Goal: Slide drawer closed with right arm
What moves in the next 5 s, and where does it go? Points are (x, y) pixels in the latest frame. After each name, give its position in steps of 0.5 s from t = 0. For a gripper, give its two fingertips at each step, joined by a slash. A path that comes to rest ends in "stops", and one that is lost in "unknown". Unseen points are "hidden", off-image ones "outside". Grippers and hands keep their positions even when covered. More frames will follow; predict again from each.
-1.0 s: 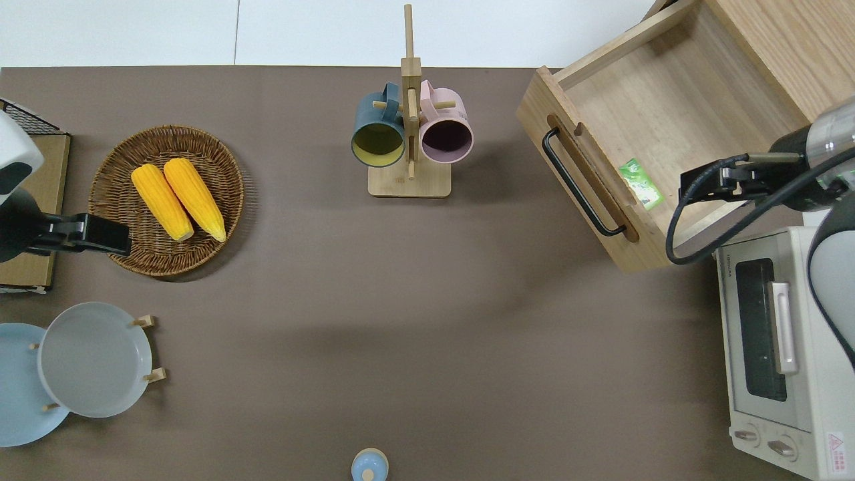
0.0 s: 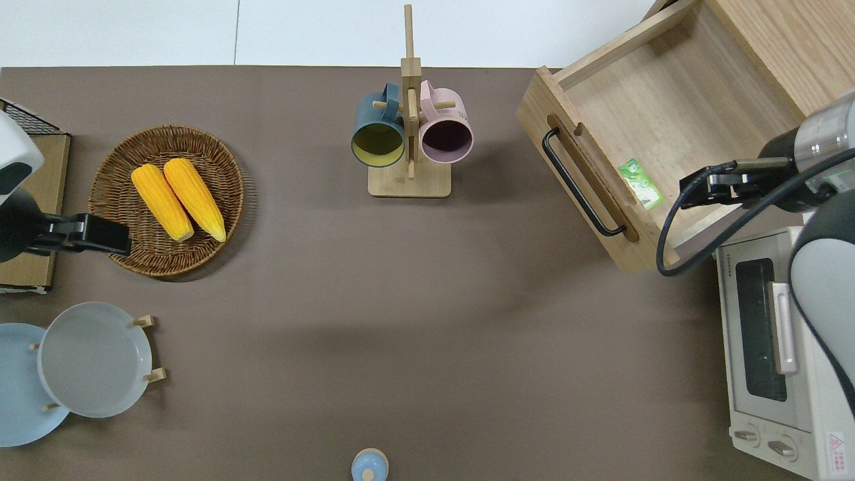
wooden drawer with black handle: (664, 131) (664, 131) (664, 131) (664, 131) (664, 131) (664, 131) (664, 131) (664, 131) (664, 131) (682, 120) (726, 94)
right gripper: (681, 183)/(683, 203) (700, 183)/(703, 203) (700, 183)/(703, 203) (663, 194)/(664, 213) (608, 200)/(610, 219) (524, 200)/(530, 219) (518, 202)/(526, 218) (540, 193)/(548, 208) (566, 176)/(574, 191) (590, 158)/(598, 172) (635, 132)/(643, 147)

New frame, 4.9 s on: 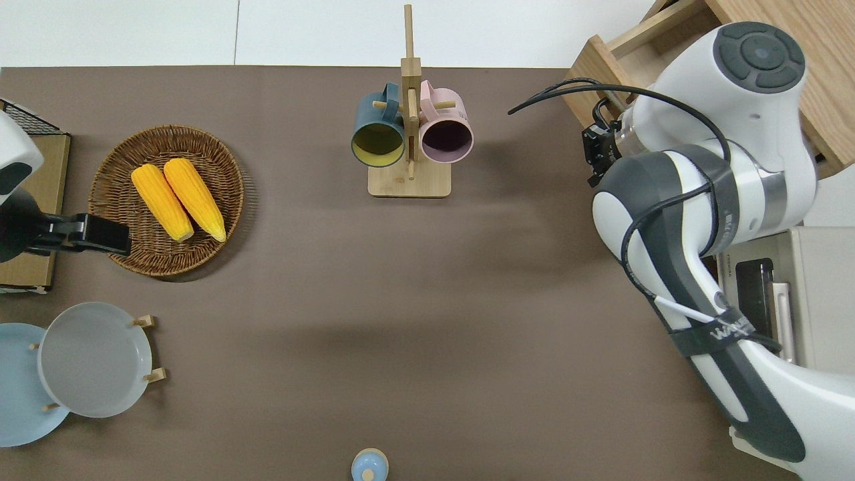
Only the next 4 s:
wooden drawer with black handle: (715, 100) (756, 75) (778, 62) (795, 53) (802, 49) stops
right gripper: (623, 138)/(631, 152) (668, 118)/(676, 132) (701, 110)/(709, 124) (724, 105)/(732, 119) (732, 103)/(740, 118) (718, 106)/(726, 121) (654, 127)/(661, 141) (646, 164)/(651, 180) (639, 201)/(640, 218)

